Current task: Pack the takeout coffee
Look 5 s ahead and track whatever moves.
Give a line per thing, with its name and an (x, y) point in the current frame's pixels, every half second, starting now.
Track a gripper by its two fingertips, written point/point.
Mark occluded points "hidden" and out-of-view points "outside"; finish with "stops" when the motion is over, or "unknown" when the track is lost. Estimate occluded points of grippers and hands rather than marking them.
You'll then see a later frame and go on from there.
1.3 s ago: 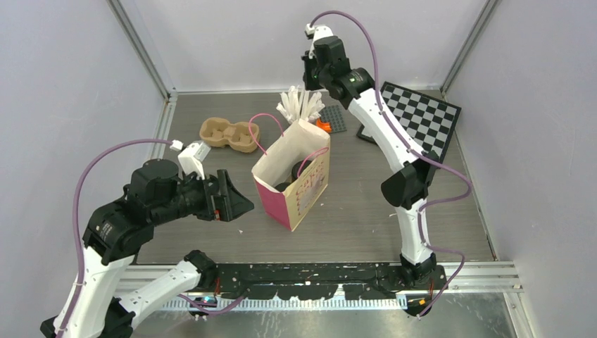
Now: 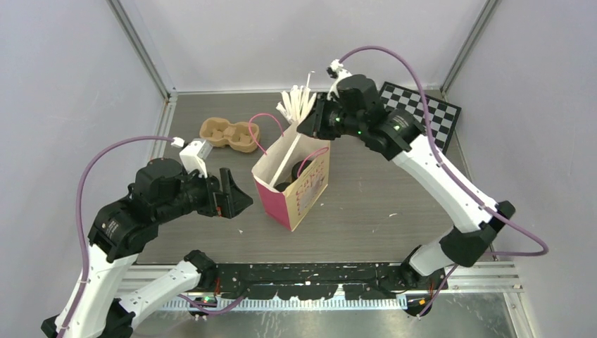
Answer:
white wrapped straw: (305, 106) (305, 106) (305, 106) (305, 106) (305, 106) (305, 106) (305, 105) (314, 84) (323, 63) (332, 70) (313, 111)
robot's left gripper: (227, 194)/(253, 199) (227, 194)/(252, 200) (217, 204)/(243, 203) (213, 204)/(239, 199) (215, 202)/(240, 195) (215, 200)/(240, 194) (216, 198)/(242, 192) (215, 197)/(241, 191) (218, 197)/(245, 193) (220, 194)/(247, 191) (218, 191)/(246, 188)
robot's right gripper: (300, 128)/(304, 129) (314, 73)/(327, 75) (307, 83)/(319, 83) (306, 72)/(318, 73) (307, 75)/(315, 76) (306, 73)/(311, 73) (306, 71)/(310, 72) (312, 62)/(312, 62) (328, 24)/(328, 24) (347, 18)/(347, 18) (310, 87)/(310, 87)

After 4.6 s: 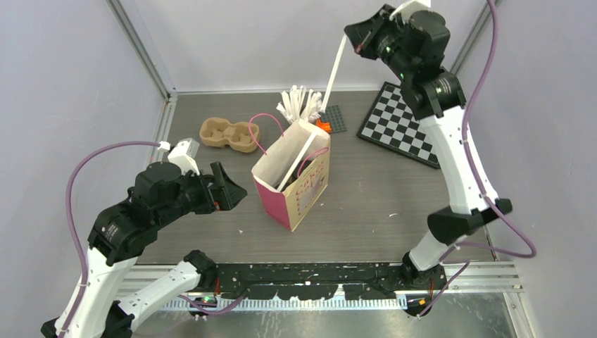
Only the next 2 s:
white wrapped straw: (334, 73) (306, 123) (291, 156) (287, 164) (287, 164)
robot's left gripper: (219, 193)/(246, 190) (218, 190)/(246, 188) (217, 189)/(245, 189) (218, 181)/(246, 183) (223, 167)/(251, 168)
robot's right gripper: (346, 30)/(346, 30) (303, 98)/(303, 98) (300, 114)/(311, 119) (338, 125)/(365, 134) (387, 142)/(419, 149)

